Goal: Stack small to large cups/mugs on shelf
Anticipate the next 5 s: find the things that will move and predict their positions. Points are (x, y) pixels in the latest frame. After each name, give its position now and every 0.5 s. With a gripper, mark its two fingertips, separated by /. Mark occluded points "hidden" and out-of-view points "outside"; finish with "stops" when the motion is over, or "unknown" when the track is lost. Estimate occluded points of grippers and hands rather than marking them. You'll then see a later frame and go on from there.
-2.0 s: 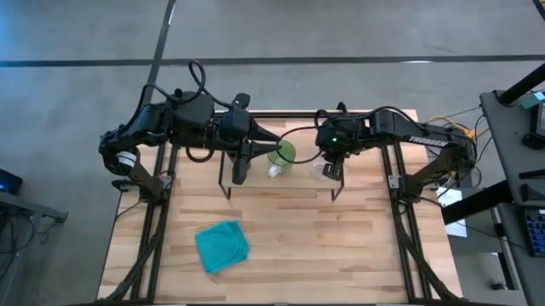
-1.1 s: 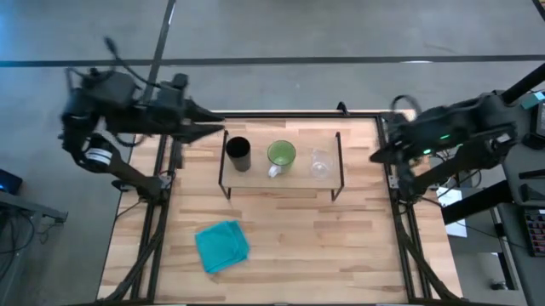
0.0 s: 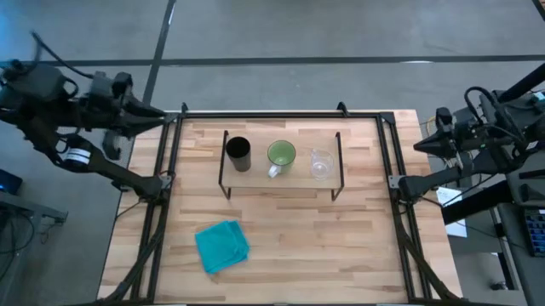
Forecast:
robot's left gripper: (170, 116)/(169, 121) (141, 108)/(140, 113) (138, 113)/(137, 119) (141, 136)/(139, 141) (159, 165)/(157, 169) (176, 180)/(173, 185) (194, 189)/(191, 194) (199, 192)/(196, 196) (209, 178)/(207, 181) (214, 178)/(214, 181) (216, 179)/(215, 182)
robot's right gripper: (412, 147)/(412, 147) (404, 159)/(404, 158) (390, 169)/(390, 169) (389, 171)/(388, 171) (378, 178)/(378, 178) (377, 181)/(376, 180) (377, 180)/(377, 180) (377, 181)/(376, 180) (364, 187)/(364, 186) (355, 192)/(355, 192) (354, 193)/(354, 193)

